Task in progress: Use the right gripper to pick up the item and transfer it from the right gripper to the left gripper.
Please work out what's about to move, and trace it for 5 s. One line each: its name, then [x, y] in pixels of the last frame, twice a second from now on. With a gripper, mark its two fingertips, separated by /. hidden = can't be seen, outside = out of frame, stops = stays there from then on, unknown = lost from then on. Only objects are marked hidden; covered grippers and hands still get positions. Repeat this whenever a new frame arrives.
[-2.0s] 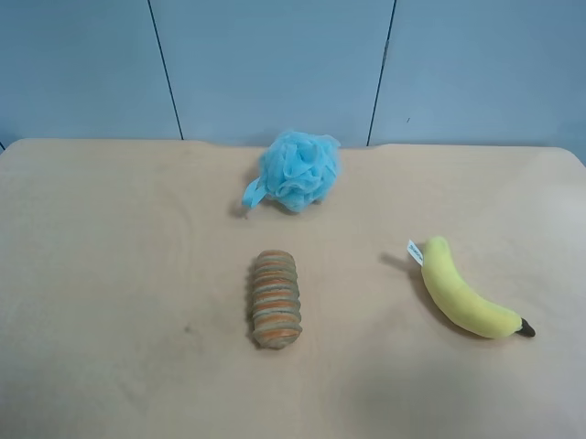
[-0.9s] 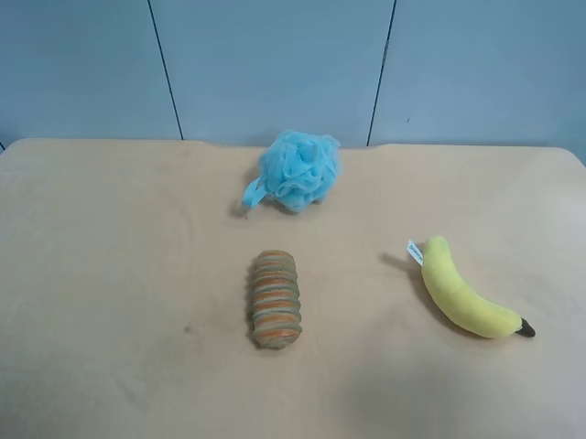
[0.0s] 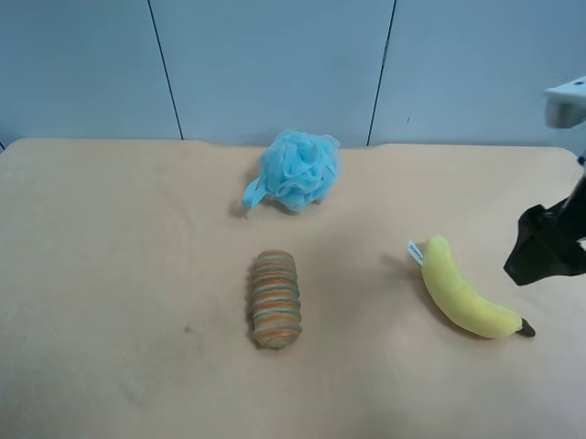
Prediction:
yellow plush banana: [467, 297] [467, 297] [467, 297] [467, 297] [467, 297] [468, 289] [467, 248] [419, 232] [359, 209] [298, 180] [252, 208]
right gripper: [514, 281]/[568, 247] [484, 314]/[540, 268] [483, 322]/[532, 281] [475, 336]/[514, 296] [473, 341]/[507, 302] [486, 325]/[499, 308] [487, 289]/[501, 275] [444, 280]/[459, 264] [401, 263]/[417, 245] [352, 242]/[368, 221] [320, 274]/[337, 248]

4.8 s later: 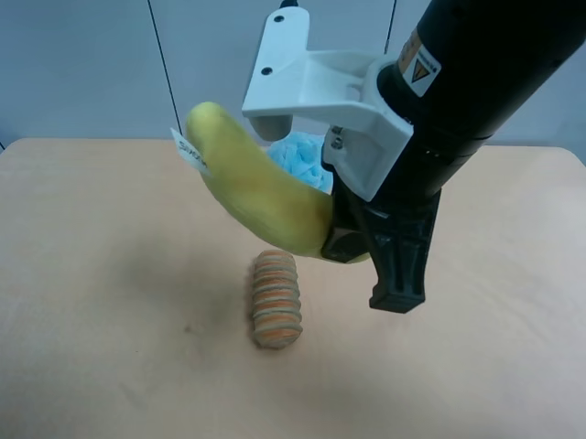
yellow plush banana: [268, 195] [234, 223] [212, 253] [180, 274] [168, 277] [162, 277] [163, 276] stops
left gripper: outside [21, 176]/[33, 305] [90, 167]/[83, 308] [138, 186]/[110, 334] [134, 212]/[111, 311] [123, 231]/[108, 280] stops
right gripper: [332, 259]/[349, 234] [306, 291]/[324, 263] [291, 320]/[308, 290] [255, 335]/[272, 304] [235, 336]/[251, 305] [237, 335]/[253, 295] [307, 338]/[321, 250] [377, 341]/[389, 205] [526, 411]/[517, 275] outside outside

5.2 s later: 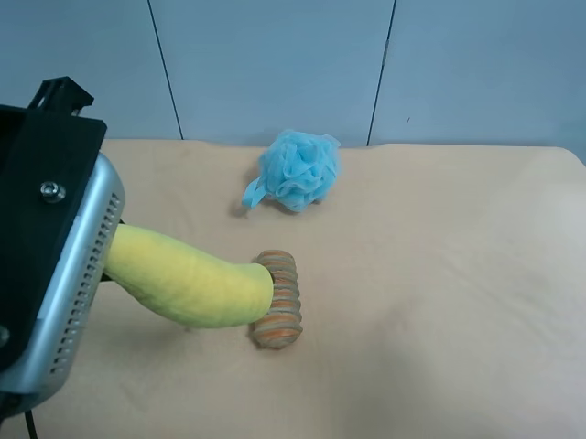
yellow plush banana: [168, 276] [174, 270] [159, 198] [147, 148] [152, 178] [161, 223] [168, 237] [175, 240] stops
left gripper: [125, 230]/[113, 278] [126, 230]/[121, 277] [126, 186]/[125, 219] [126, 145]/[135, 168] [137, 173]/[149, 189] [154, 193]/[154, 215] [101, 195]/[95, 219] [21, 196]/[12, 217] outside outside outside

